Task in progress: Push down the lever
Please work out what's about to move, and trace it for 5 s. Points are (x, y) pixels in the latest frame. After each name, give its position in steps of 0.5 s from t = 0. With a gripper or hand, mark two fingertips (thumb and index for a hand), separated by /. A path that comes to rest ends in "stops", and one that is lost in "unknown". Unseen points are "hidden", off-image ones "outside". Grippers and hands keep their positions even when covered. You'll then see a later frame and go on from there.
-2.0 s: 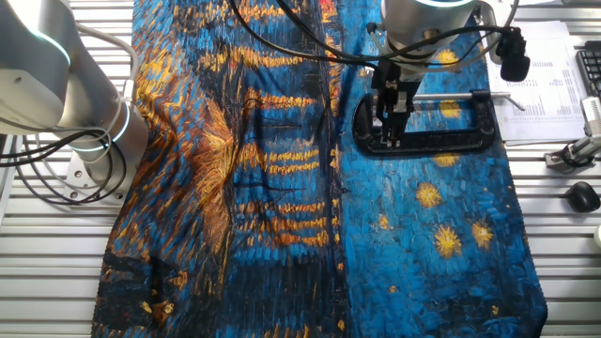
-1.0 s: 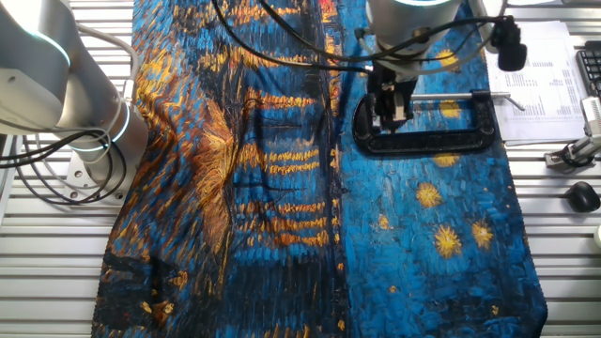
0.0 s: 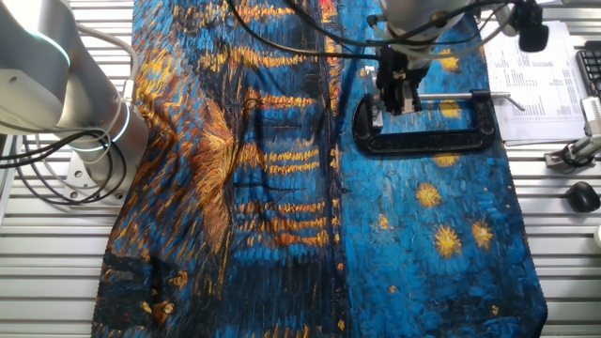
gripper: (389, 108)/(389, 108) (392, 106)/(392, 106) (398, 97)/(398, 97) (401, 84)/(401, 84) (406, 69)/(406, 69) (415, 50)/(415, 50) stops

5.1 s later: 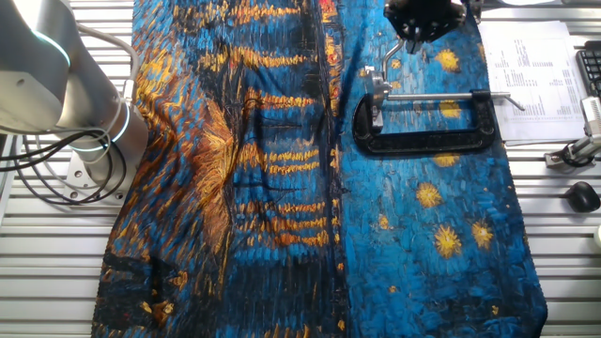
human hand: outside outside outside outside outside outside (522, 75)/(502, 82) (485, 84)/(467, 88) stops
gripper: (412, 50)/(412, 50) (412, 45)/(416, 44) (404, 13)/(425, 10) (402, 11)/(424, 10) (403, 11)/(425, 9) outside outside outside outside outside outside

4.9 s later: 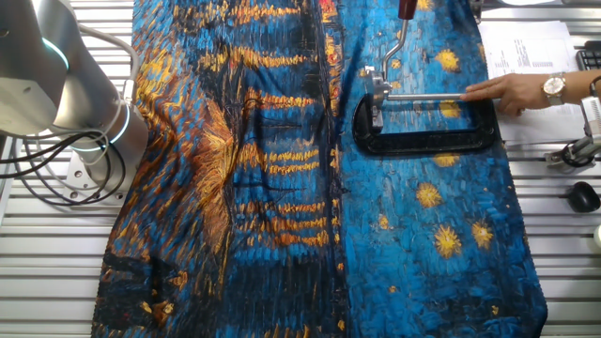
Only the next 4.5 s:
human hand: (484, 86)/(465, 90) (480, 87)/(466, 93) (476, 88)/(467, 97) (472, 89)/(469, 100) stops

